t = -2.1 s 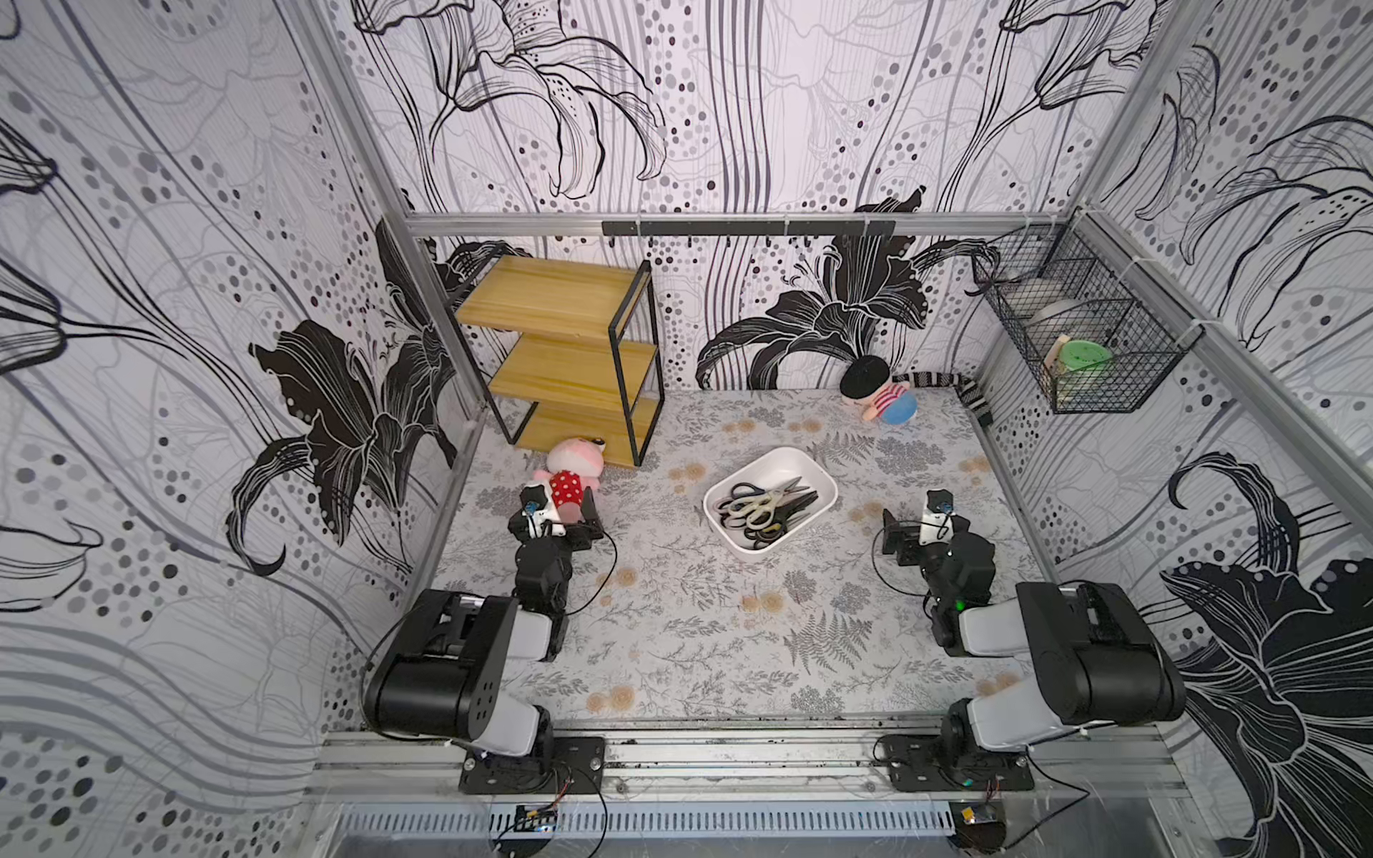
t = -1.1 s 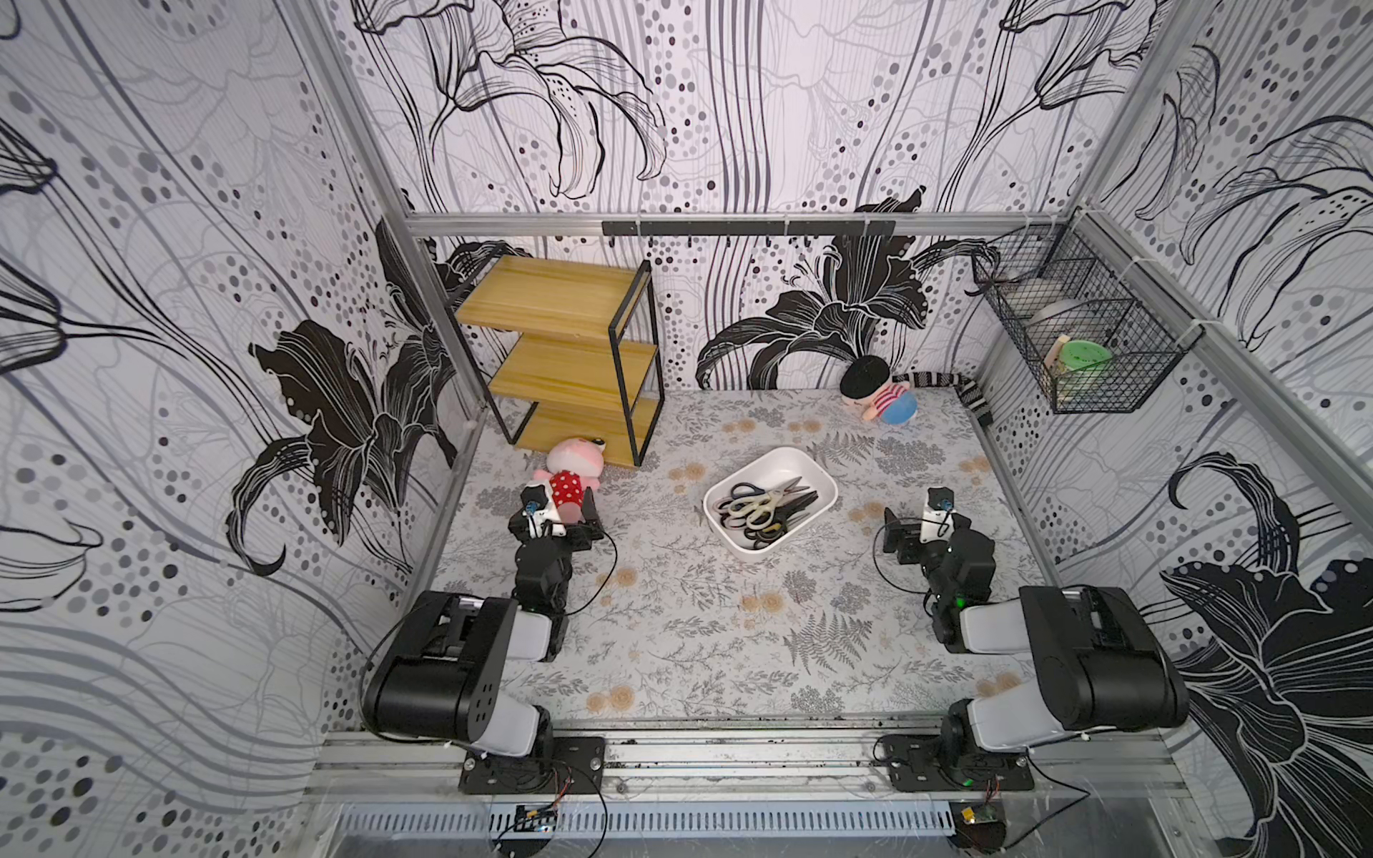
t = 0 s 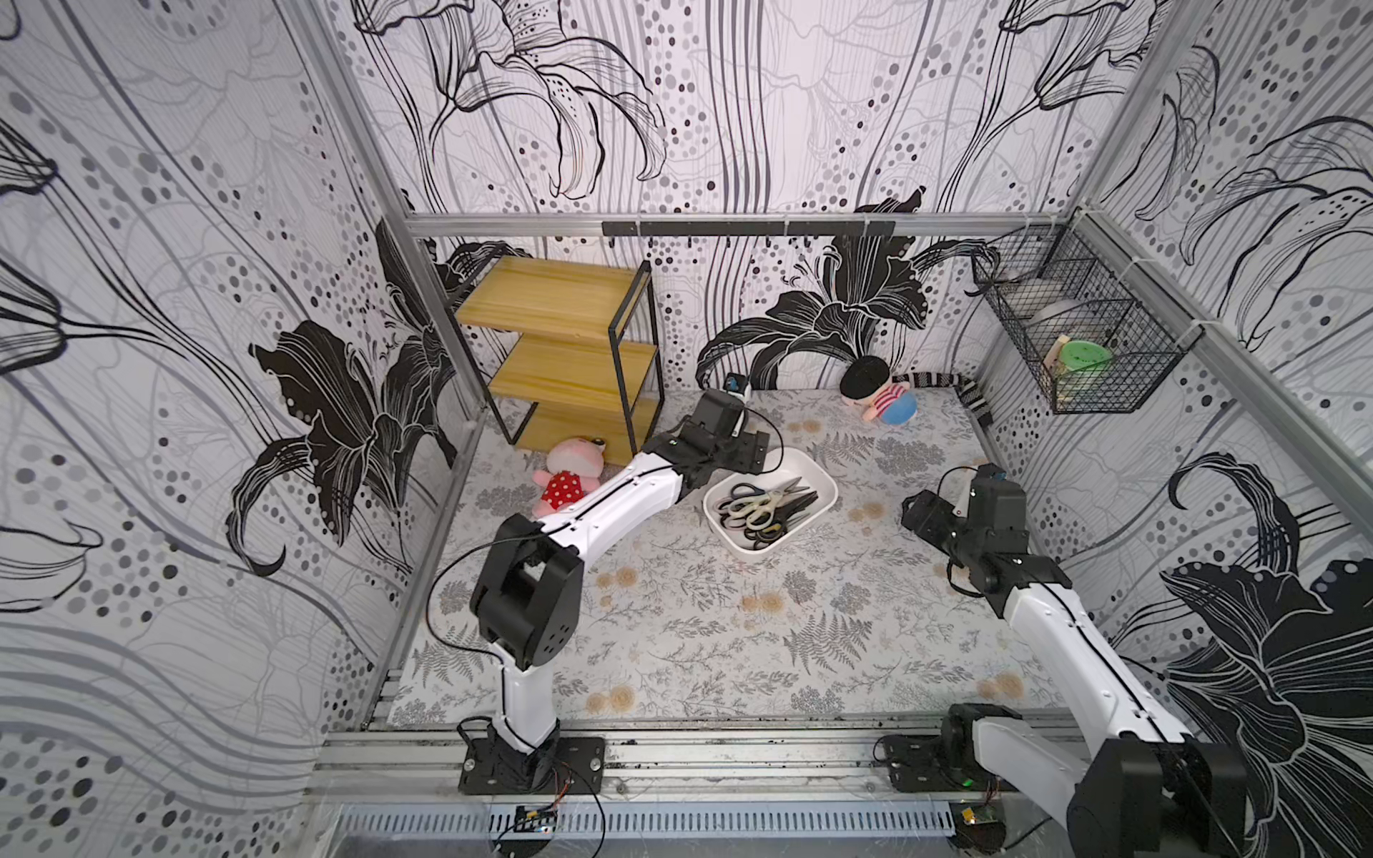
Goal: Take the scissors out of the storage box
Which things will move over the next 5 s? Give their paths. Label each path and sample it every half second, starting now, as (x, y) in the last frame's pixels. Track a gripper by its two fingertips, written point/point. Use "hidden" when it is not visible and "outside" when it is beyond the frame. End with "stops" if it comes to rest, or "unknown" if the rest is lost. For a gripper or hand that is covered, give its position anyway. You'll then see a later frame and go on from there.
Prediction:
white storage box: (770, 498) (770, 498) (770, 498) (762, 498) (753, 501) (742, 511) (738, 515) (738, 515) (734, 514) (715, 508) (699, 505)
cream-handled scissors: (764, 506) (764, 506) (764, 506) (756, 508) (747, 513) (738, 523) (734, 528) (734, 527) (732, 523) (734, 507) (780, 484)
large black scissors: (759, 498) (759, 498) (759, 498) (757, 504) (752, 513) (744, 525) (740, 530) (740, 530) (738, 529) (724, 523) (711, 515)
black and yellow scissors: (781, 513) (781, 513) (781, 513) (777, 513) (770, 517) (758, 528) (753, 532) (753, 532) (750, 531) (735, 524) (722, 518)
blue-handled scissors: (753, 511) (753, 511) (753, 511) (746, 513) (742, 515) hidden hidden hidden hidden hidden (692, 522)
pink scissors: hidden hidden hidden hidden hidden (727, 538) (727, 538) (727, 538) (724, 538) (709, 533) (696, 528)
black-handled steel scissors: (775, 521) (775, 521) (775, 521) (768, 523) (760, 527) (750, 537) (747, 541) (747, 541) (743, 540) (726, 535) (711, 531)
left gripper: (755, 450)/(759, 465) (740, 480)/(753, 485) (727, 487)/(738, 493) (719, 498)/(729, 503) (712, 511)/(721, 515) (708, 527)/(715, 532) (706, 534)/(712, 538) (705, 534)/(711, 538) (700, 534)/(707, 538) (684, 531)/(690, 535) (670, 528)/(677, 533)
right gripper: (903, 506)/(927, 498) (858, 541)/(875, 528) (841, 534)/(856, 519) (821, 523)/(833, 507) (794, 519)/(806, 505) (755, 525)/(773, 518) (734, 532)/(753, 530) (734, 532)/(747, 530) (734, 530)/(742, 528) (739, 518)/(747, 516) (779, 497)/(788, 495)

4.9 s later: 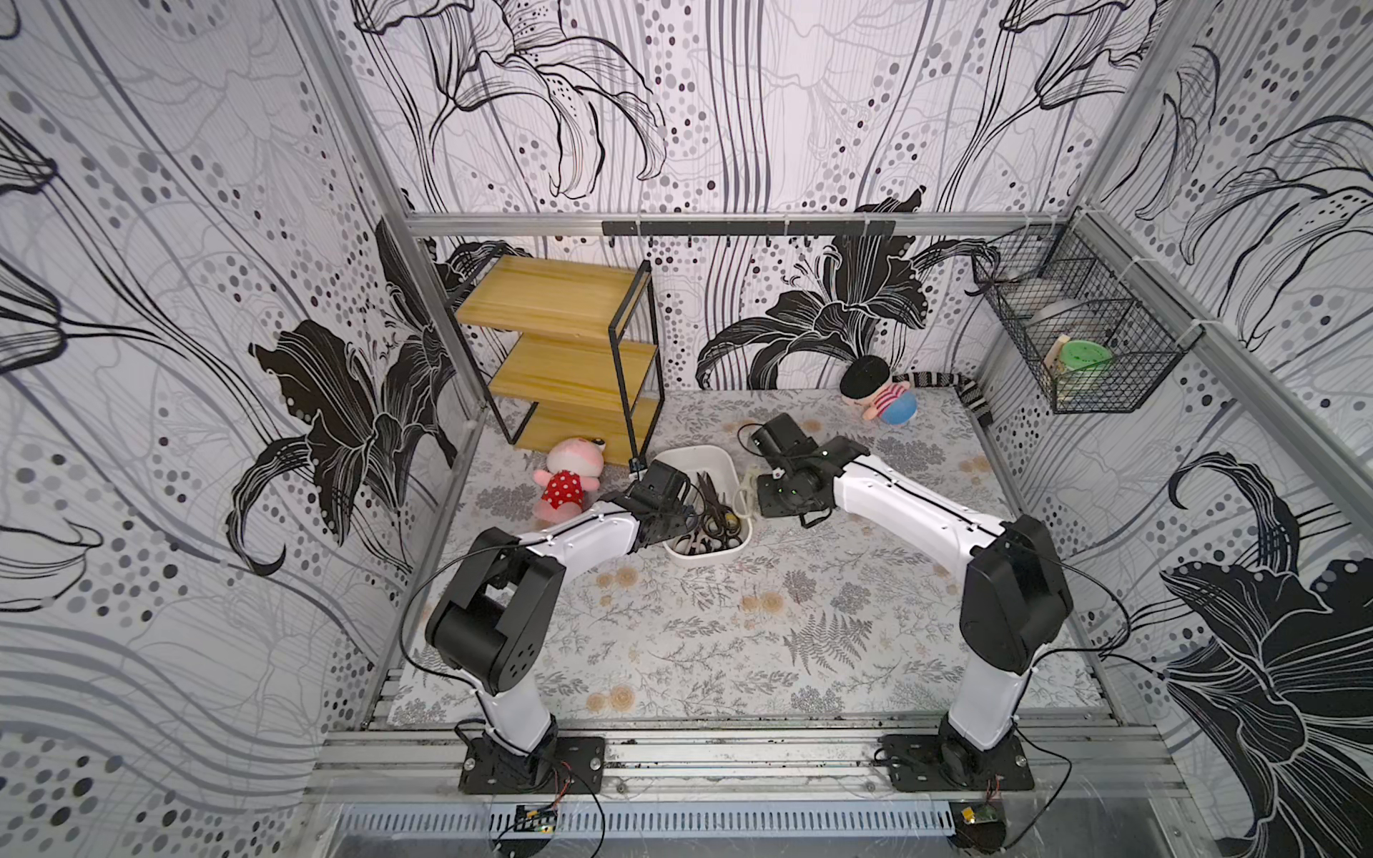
cream-handled scissors: (759, 491) (843, 466) (874, 463) stops
right gripper: (759, 504)/(768, 502) (842, 479)/(850, 477) (874, 476)/(883, 474) (873, 478)/(884, 478) (871, 465)/(885, 469) (813, 464)/(826, 464) (727, 498)/(739, 490) (712, 516)/(727, 514) (710, 525)/(727, 525) stops

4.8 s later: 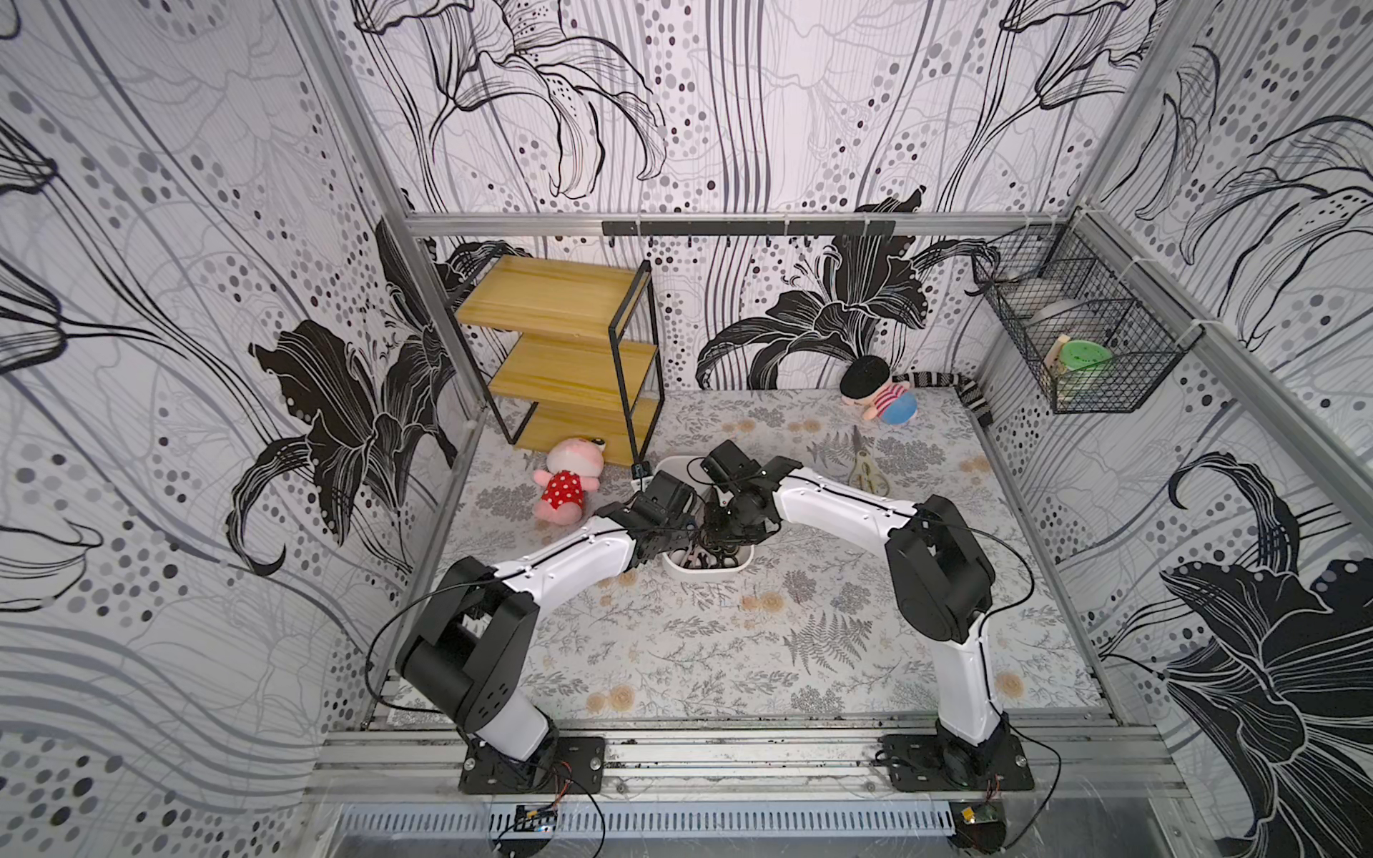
white storage box: (704, 515) (699, 515) (696, 512) (692, 512) (688, 516) (685, 519) (676, 524) (667, 524) (662, 518) (660, 510) (660, 504)
large black scissors: (714, 523) (710, 521) (713, 508) (740, 486) (805, 462) stops
black and yellow scissors: (721, 530) (717, 530) (713, 527) (709, 526) (705, 529) (703, 531) (697, 535) (690, 531) (686, 524) (686, 516) (688, 510)
blue-handled scissors: hidden hidden hidden hidden (677, 521) (674, 522) (667, 525) (658, 524) (652, 521) (650, 514) (651, 508)
pink scissors: (699, 538) (695, 536) (693, 533) (689, 530) (685, 531) (682, 533) (676, 536) (668, 533) (664, 528) (663, 519) (664, 512)
black-handled steel scissors: (714, 541) (710, 541) (706, 539) (702, 539) (698, 542) (696, 544) (691, 548) (684, 544) (679, 537) (679, 529) (681, 523)
left gripper: (674, 538)/(680, 543) (669, 538)/(676, 543) (666, 537)/(672, 541) (661, 537)/(668, 541) (658, 539)/(664, 544) (654, 544)/(661, 548) (646, 553)/(654, 556) (638, 557)/(647, 559) (636, 555)/(644, 557) (641, 548)/(650, 550) (652, 544)/(661, 546)
right gripper: (710, 530)/(721, 530) (708, 530)/(717, 530) (710, 519)/(719, 519) (737, 498)/(745, 498) (799, 474)/(808, 474) (812, 475)/(821, 475) (809, 478)/(819, 478) (809, 478)/(823, 480) (806, 468)/(821, 472) (736, 486)/(750, 484) (687, 512)/(701, 508)

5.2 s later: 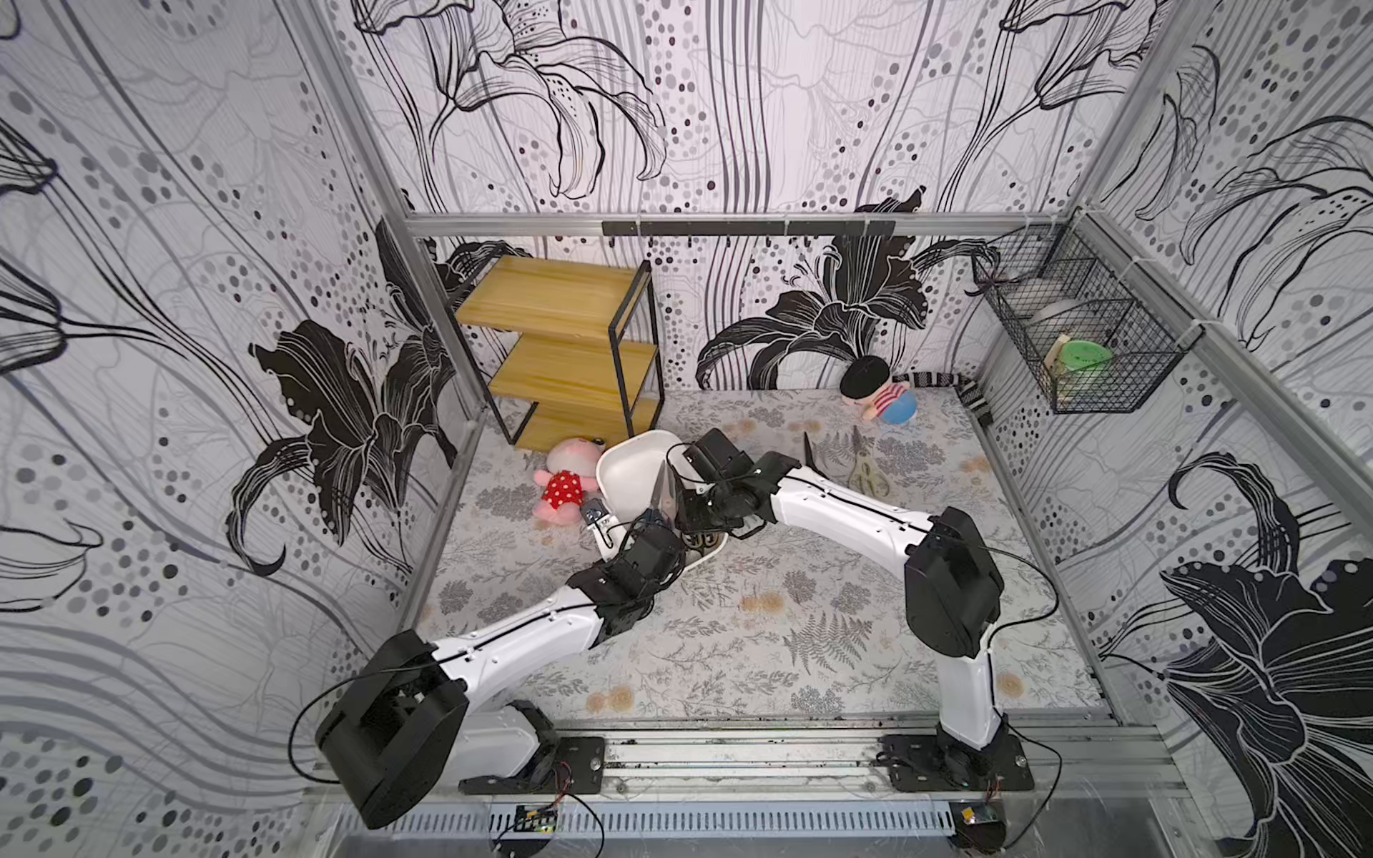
black and yellow scissors: (689, 508) (690, 510) (694, 511) (697, 511) (695, 510) (691, 499) (736, 476) (747, 470) (757, 474) stops
right gripper: (684, 519)/(699, 517) (686, 524)/(699, 522) (690, 527)/(700, 524) (693, 528)/(701, 526) (693, 527)/(701, 525) (691, 518)/(700, 516) (730, 495)/(738, 495) (737, 485)/(745, 485) (748, 487)/(757, 487) (745, 490)/(760, 490) (748, 476)/(763, 476)

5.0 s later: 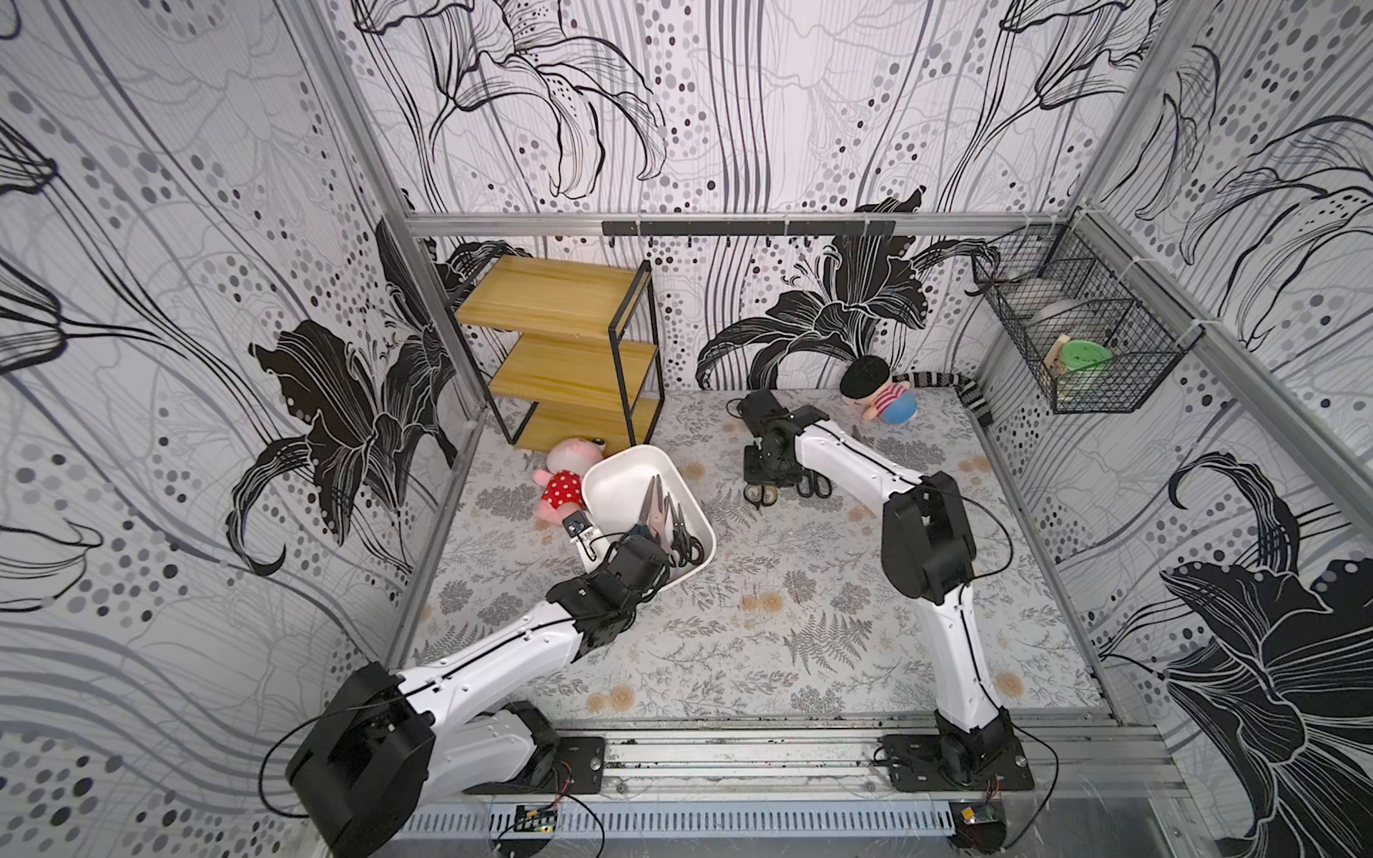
white storage box: (648, 517) (682, 504) (700, 496) (705, 492) (704, 495) (700, 501) (699, 504) (699, 504) (699, 500) (697, 504) (661, 512)
blue-handled scissors: (644, 519) (678, 511) (698, 506) hidden hidden hidden hidden hidden hidden (719, 515) (713, 481)
pink scissors: (652, 517) (689, 508) (707, 504) hidden hidden hidden hidden hidden hidden hidden (665, 515)
black-handled steel scissors: (680, 532) (712, 521) (728, 515) (733, 511) (732, 514) (728, 521) (725, 525) (727, 526) (725, 522) (721, 523) (689, 525)
left gripper: (637, 558)/(646, 560) (665, 541)/(674, 543) (681, 533)/(690, 535) (688, 528)/(696, 531) (689, 531)/(697, 533) (687, 536)/(695, 538) (686, 538)/(695, 540) (686, 538)/(695, 541) (684, 534)/(693, 537) (682, 536)/(691, 538) (648, 540)/(657, 542)
right gripper: (749, 476)/(764, 476) (738, 476)/(749, 468) (714, 508)/(727, 506) (711, 511)/(725, 510) (708, 512)/(723, 512) (704, 517)/(719, 517) (700, 519)/(715, 519) (705, 521)/(714, 521) (712, 519)/(720, 519) (716, 523)/(725, 523) (715, 493)/(723, 493)

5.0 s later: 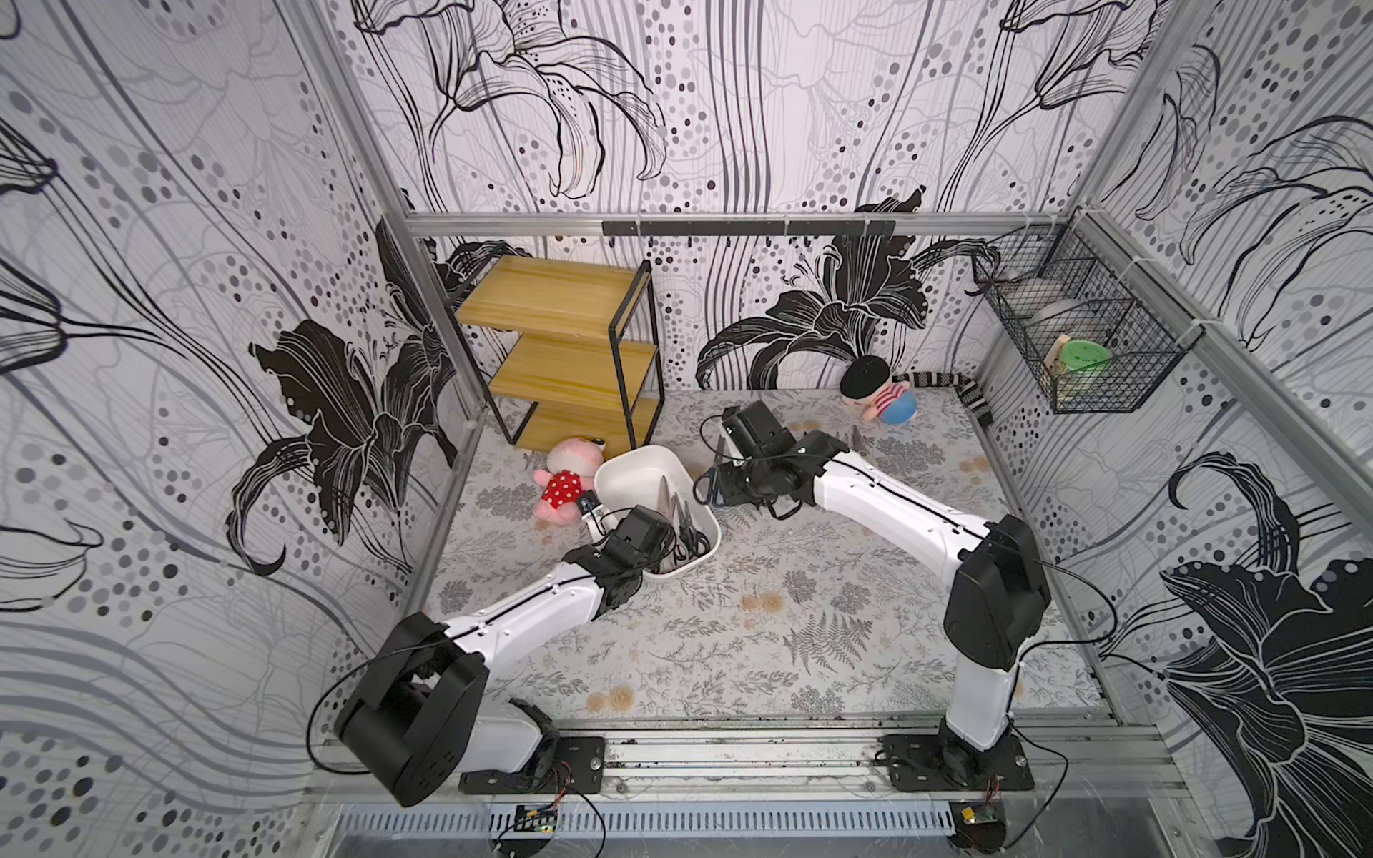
white storage box: (659, 513) (640, 513) (629, 507) (627, 496) (629, 500) (639, 493) (641, 489) (646, 487) (648, 491) stops
pink scissors: (665, 515) (648, 513) (637, 507) (633, 496) (635, 500) (648, 495) (654, 491) (659, 489) (661, 493) (657, 491) (669, 489)
black-handled steel scissors: (686, 526) (673, 527) (662, 522) (657, 511) (659, 515) (672, 511) (676, 506) hidden hidden hidden hidden
left gripper: (646, 541)/(654, 543) (628, 546)/(636, 548) (614, 547)/(623, 549) (608, 543)/(617, 545) (611, 545)/(620, 547) (629, 536)/(637, 538) (637, 532)/(646, 534) (641, 532)/(650, 534) stops
right gripper: (714, 491)/(723, 491) (716, 491)/(724, 491) (717, 493)/(726, 493) (717, 492)/(728, 493) (717, 480)/(732, 483) (708, 478)/(721, 472) (669, 521)/(682, 517) stops

